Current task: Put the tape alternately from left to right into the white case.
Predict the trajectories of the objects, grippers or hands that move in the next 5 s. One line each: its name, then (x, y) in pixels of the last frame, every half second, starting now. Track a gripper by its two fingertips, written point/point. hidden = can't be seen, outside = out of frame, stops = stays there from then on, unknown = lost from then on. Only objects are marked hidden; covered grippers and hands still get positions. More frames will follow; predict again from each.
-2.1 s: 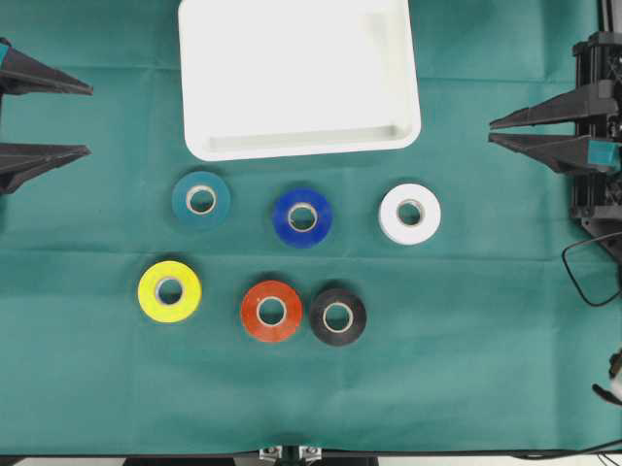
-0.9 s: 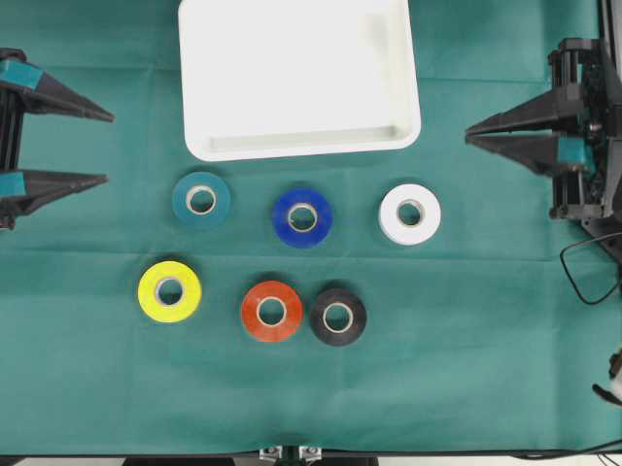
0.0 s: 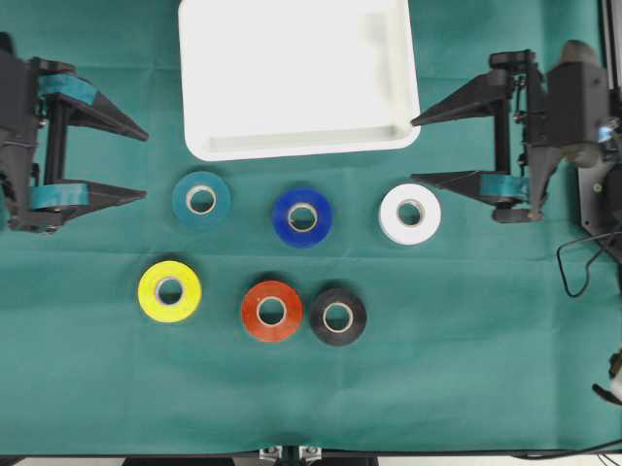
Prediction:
robot's left gripper: (148, 131)/(143, 201) (166, 145)/(166, 208) (172, 151)/(173, 212) (173, 151)/(174, 212) (172, 150)/(174, 212) (172, 150)/(174, 212) (172, 150)/(174, 212) (172, 151)/(173, 212) stops
robot's right gripper: (420, 183)/(420, 117) (385, 193)/(386, 132) (363, 200)/(365, 142) (360, 199)/(363, 141) (361, 214)/(362, 156) (358, 235)/(358, 178) (330, 248)/(330, 193) (316, 253)/(315, 199) (308, 262)/(307, 209) (311, 264)/(310, 212) (306, 265)/(305, 214)

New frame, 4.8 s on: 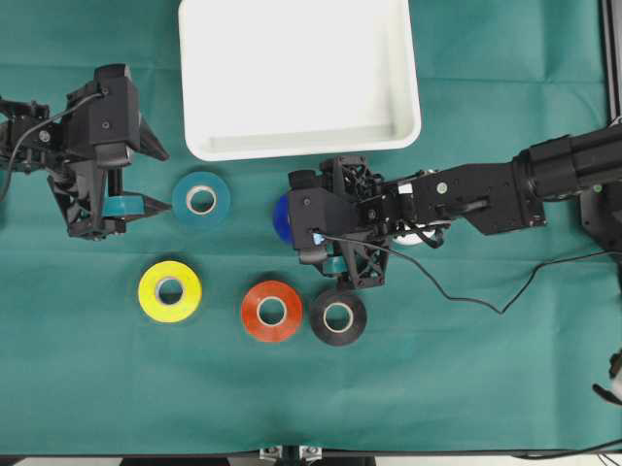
blue tape roll: (302, 217) (302, 216) (302, 216) (301, 213) (295, 196) (291, 145) (288, 63) (292, 36) (293, 39) stops
robot's right gripper: (308, 264)/(307, 213) (304, 265)/(303, 214) (301, 248)/(301, 230) (299, 245)/(299, 227) (296, 234)/(296, 214) (288, 173)/(290, 154) (277, 88)/(282, 70) (282, 62)/(288, 45) (280, 61)/(286, 45) (277, 70)/(292, 33) (275, 73)/(290, 34)

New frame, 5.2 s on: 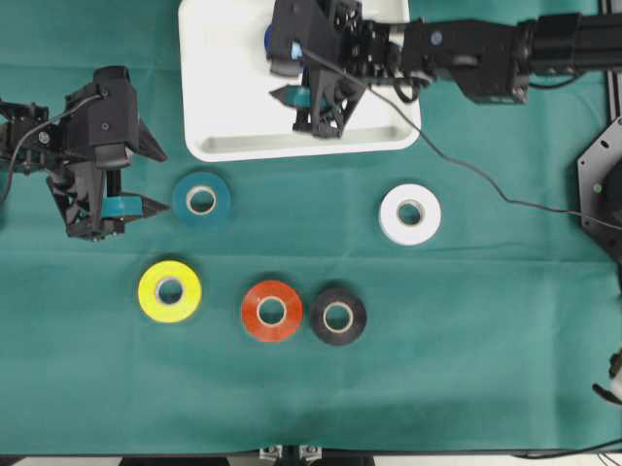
robot's left gripper: (166, 153)/(167, 213) (165, 153)/(167, 213) (165, 153)/(167, 213) (165, 153)/(167, 213) (166, 163)/(165, 224) (158, 211)/(156, 270) (156, 227)/(157, 284) (167, 237)/(170, 292) (166, 240)/(170, 294) (170, 244)/(173, 294) (170, 269)/(170, 273)
robot's right gripper: (270, 94)/(282, 53) (274, 153)/(280, 108) (295, 201)/(295, 155) (318, 226)/(316, 180) stops

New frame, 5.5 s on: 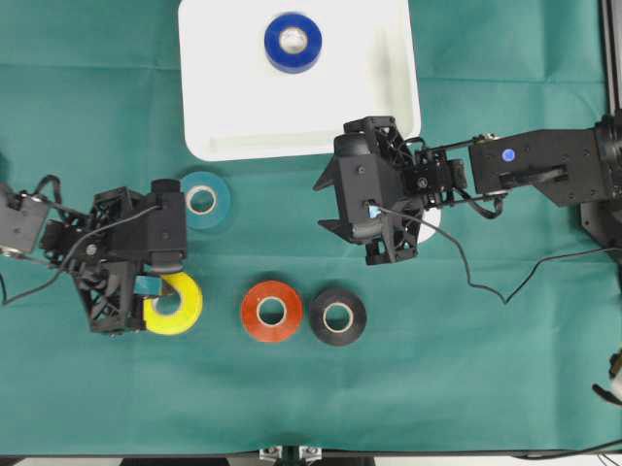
yellow tape roll: (170, 302) (177, 259) (184, 215) (203, 135) (228, 105) (238, 102) (244, 100) stops
robot's left gripper: (172, 278)/(172, 283) (168, 277)/(168, 282) (189, 198)/(188, 203) (202, 104)/(202, 109) (238, 82)/(238, 87) (242, 80)/(242, 85) (242, 53)/(243, 111) (242, 54)/(243, 111) (236, 84)/(232, 143) (223, 139)/(215, 198) (210, 175)/(203, 232)

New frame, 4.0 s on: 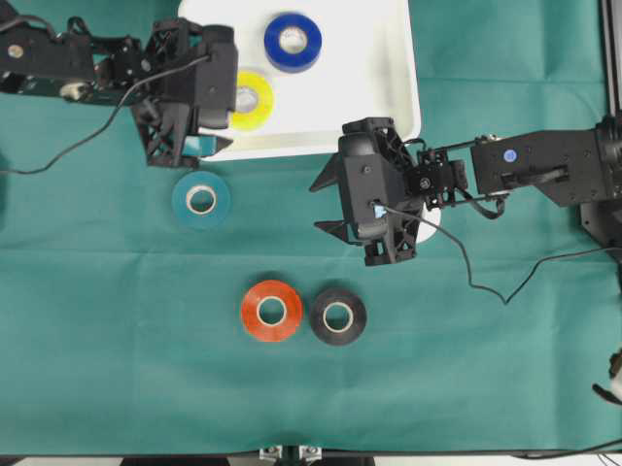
robot's left gripper: (235, 86)/(231, 145) (222, 140)/(215, 198) (210, 175)/(203, 232) (210, 175)/(202, 232) stops
robot's right gripper: (318, 230)/(315, 185) (318, 230)/(315, 185) (318, 230)/(315, 185) (319, 242)/(315, 196) (329, 290)/(323, 244) (337, 308)/(331, 263) (342, 318)/(336, 274) (336, 323)/(331, 280) (334, 322)/(330, 280) (332, 308)/(330, 291) (330, 308)/(328, 291)

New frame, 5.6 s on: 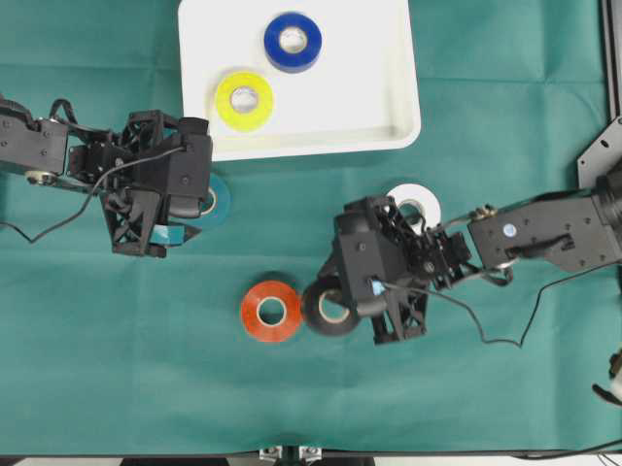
black tape roll: (332, 306) (337, 209) (354, 136) (366, 93) (364, 90) (364, 90) (360, 98) stops
robot's right gripper: (326, 299)/(324, 280) (333, 201)/(334, 183) (350, 127)/(355, 111) (365, 82)/(372, 67) (364, 78)/(371, 63) (365, 79)/(372, 64) (359, 94)/(379, 50) (358, 95)/(378, 51) (345, 155)/(356, 105) (343, 222)/(345, 169) (345, 228)/(346, 175)

